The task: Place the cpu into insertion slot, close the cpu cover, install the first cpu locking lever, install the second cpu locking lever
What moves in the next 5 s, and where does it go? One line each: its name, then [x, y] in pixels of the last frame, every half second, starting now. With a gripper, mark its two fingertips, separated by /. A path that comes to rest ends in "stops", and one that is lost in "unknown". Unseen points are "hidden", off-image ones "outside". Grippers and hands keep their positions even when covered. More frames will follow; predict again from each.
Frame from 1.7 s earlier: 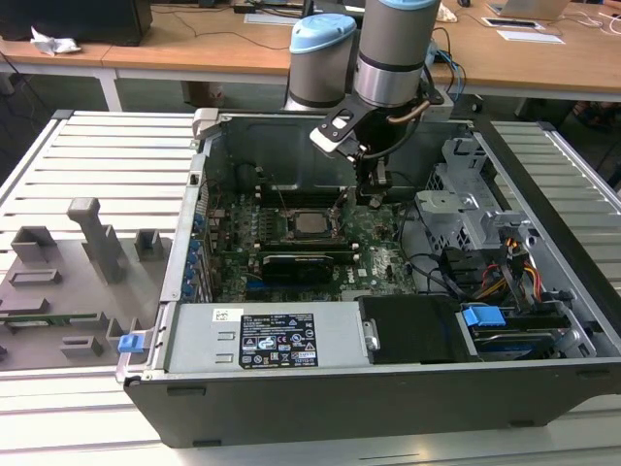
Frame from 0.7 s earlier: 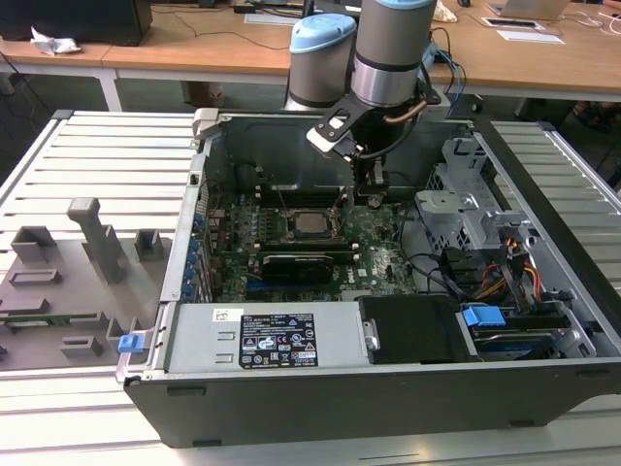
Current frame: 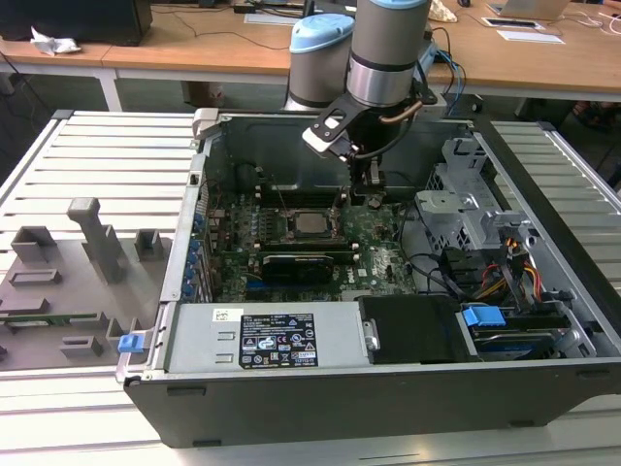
metal CPU socket cover: [340, 209] [338, 209] [337, 209] [336, 208] [332, 209] [319, 216] [313, 219] stops
gripper: [356, 206]/[356, 206] [353, 206]/[353, 206] [352, 206]/[352, 206] [350, 206]/[350, 206] [347, 206]/[347, 206] [345, 207]/[345, 206] [342, 207]/[342, 207] [340, 207]/[340, 207] [339, 208]/[339, 207] [335, 208]/[335, 208] [332, 210]/[332, 209]

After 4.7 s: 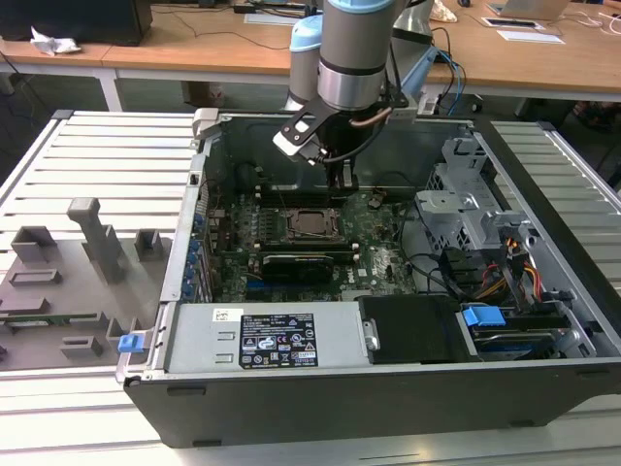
gripper: [333, 209]/[333, 209] [331, 210]/[331, 209] [330, 210]/[330, 210] [328, 211]/[328, 210] [325, 213]/[325, 212] [321, 214]/[321, 214] [317, 215]/[317, 214] [313, 215]/[313, 214] stops

